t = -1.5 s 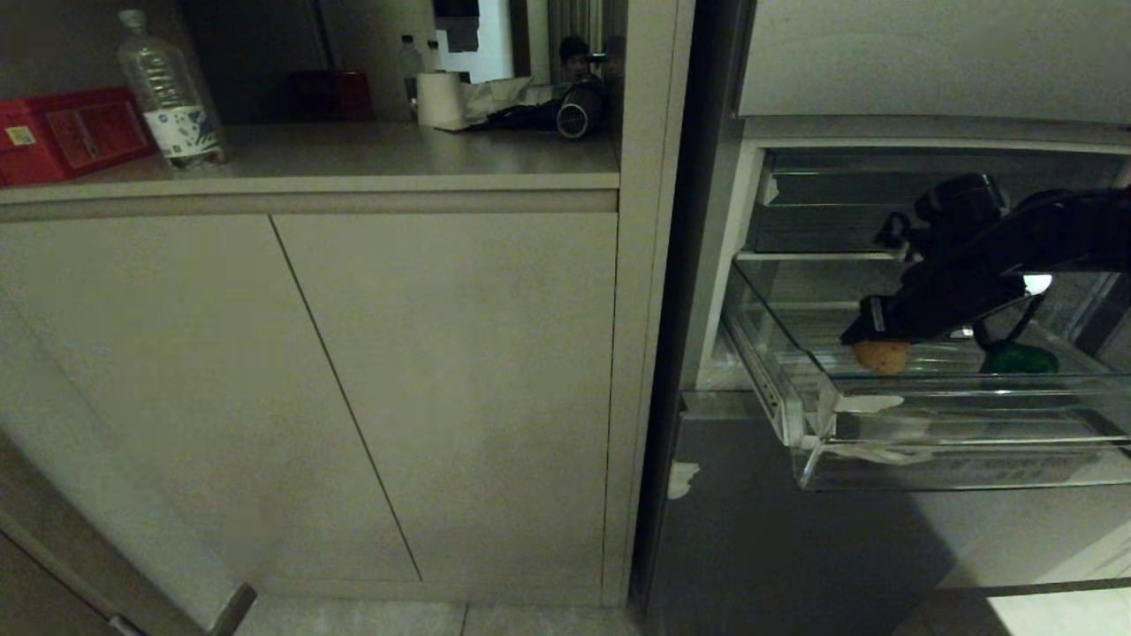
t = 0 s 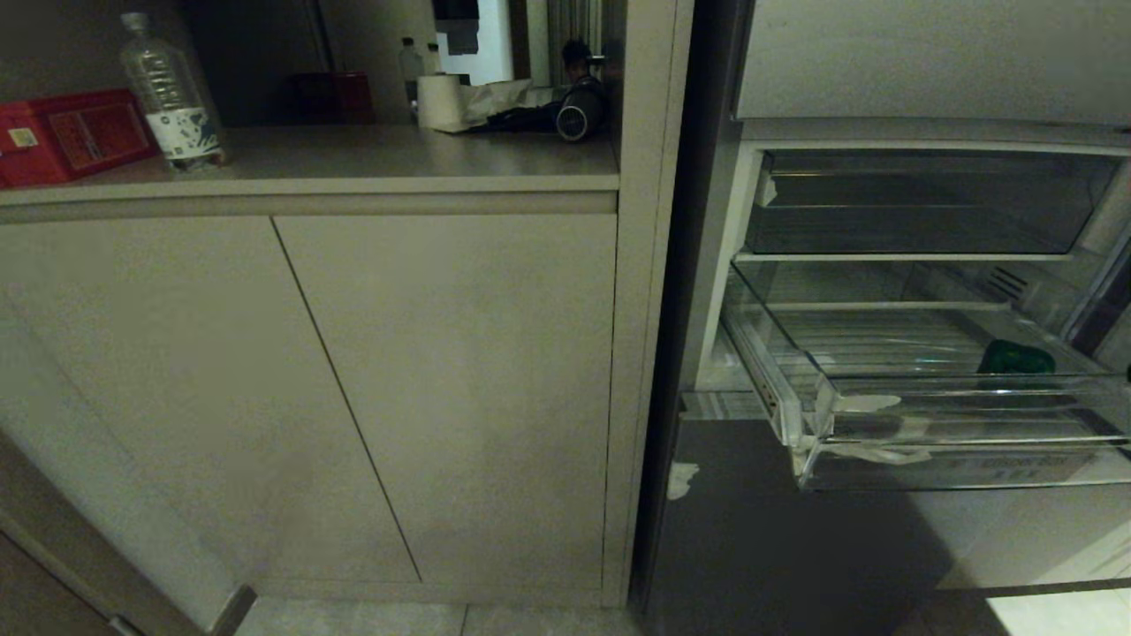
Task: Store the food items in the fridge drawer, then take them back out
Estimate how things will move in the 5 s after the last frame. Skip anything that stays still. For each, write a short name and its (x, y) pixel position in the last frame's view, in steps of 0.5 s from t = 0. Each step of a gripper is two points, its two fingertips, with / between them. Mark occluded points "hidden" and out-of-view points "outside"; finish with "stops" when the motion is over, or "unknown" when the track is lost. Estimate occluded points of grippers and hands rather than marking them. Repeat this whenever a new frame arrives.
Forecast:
green bell pepper: (1018, 362) (905, 341) (791, 320) (680, 304) stops
robot's right gripper: (1123, 342)/outside outside outside outside outside outside stops

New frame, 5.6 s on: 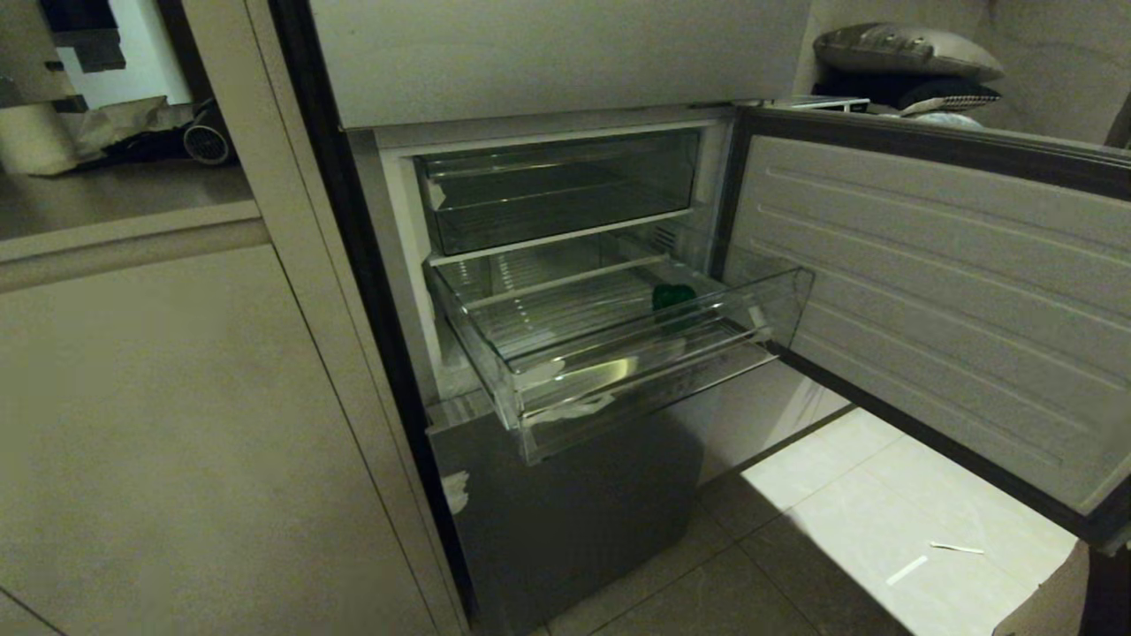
green bell pepper: (673, 304) (672, 311) (668, 343) (666, 357) (666, 357) (666, 357) (666, 357) (670, 367) (680, 399) stops
robot's right gripper: outside (1104, 334)/outside (1069, 359)/outside (993, 399)/(1102, 364) (958, 407)/(1043, 380) (873, 362)/(938, 343) (830, 360)/(897, 352) (797, 369)/(869, 361) (767, 331)/(841, 323) (704, 331)/(773, 319) (678, 360)/(742, 345)

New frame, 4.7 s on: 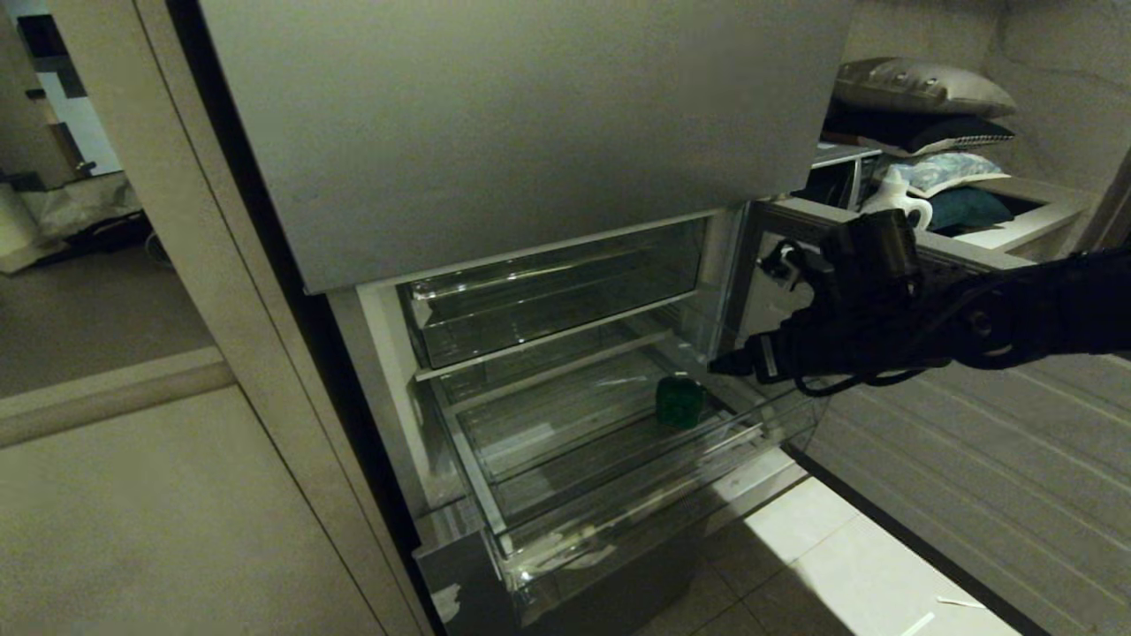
green bell pepper: (680, 399) (680, 399) (680, 399) (680, 399) (680, 399) (680, 399) (707, 403) (849, 436) (865, 439) stops
robot's right gripper: (694, 344)/(761, 330) (672, 365)/(734, 349) (652, 367)/(711, 352) (646, 368)/(705, 354) (661, 366)/(725, 348) (698, 367)/(769, 343) (731, 375)/(805, 349) (779, 400)/(859, 377) (867, 433)/(967, 423) (845, 396)/(935, 395) (804, 382)/(881, 381)

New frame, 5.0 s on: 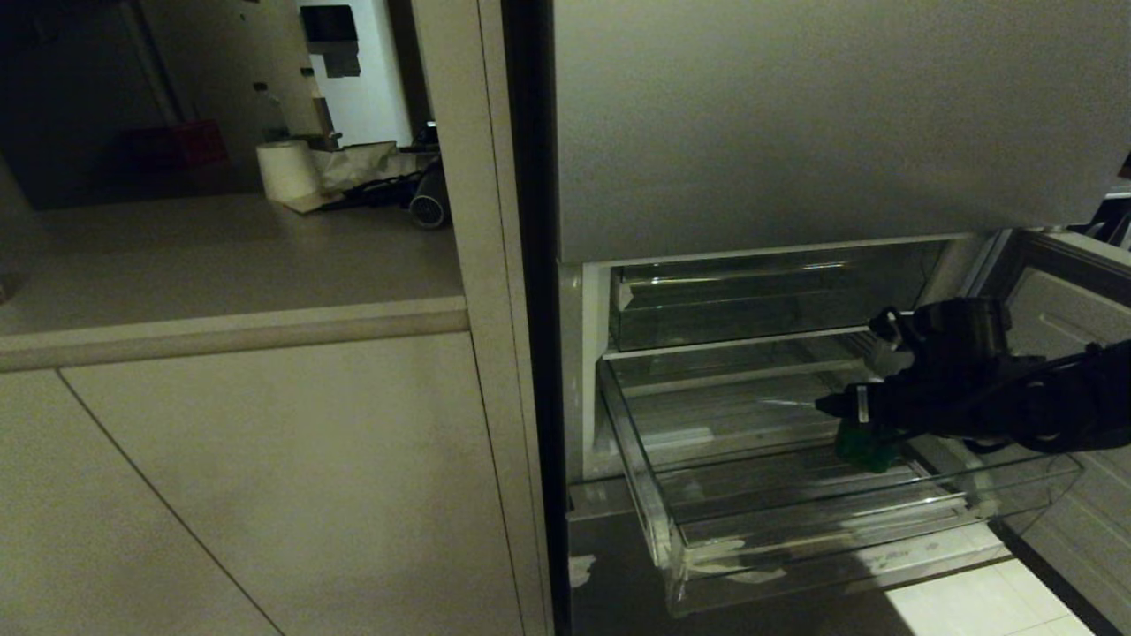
green bell pepper: (868, 440) (868, 440) (868, 440) (868, 440) (868, 440) (893, 434) (983, 444) (1089, 458) hidden hidden hidden
robot's right gripper: (804, 382)/(881, 381) (808, 393)/(883, 395) (808, 405)/(882, 407) (806, 411)/(879, 413) (816, 410)/(867, 412) (837, 397)/(891, 398) (894, 389)/(962, 391) (1025, 399)/(1122, 402) outside outside outside

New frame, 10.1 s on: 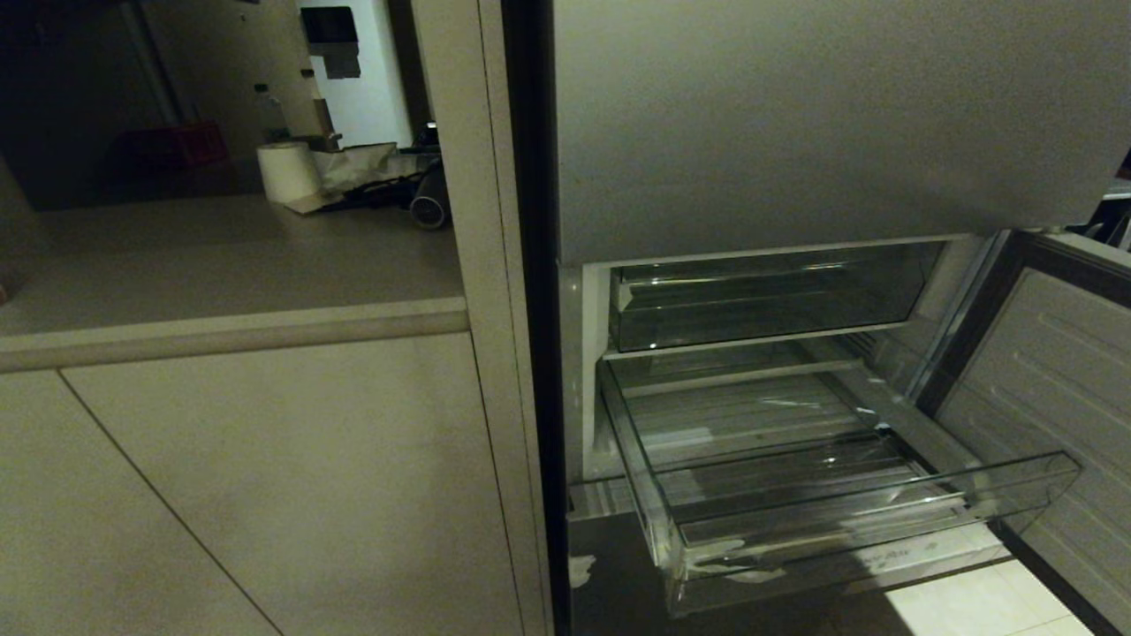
robot's right gripper: outside outside outside (1123, 575)/(1126, 574) outside outside outside outside outside outside outside

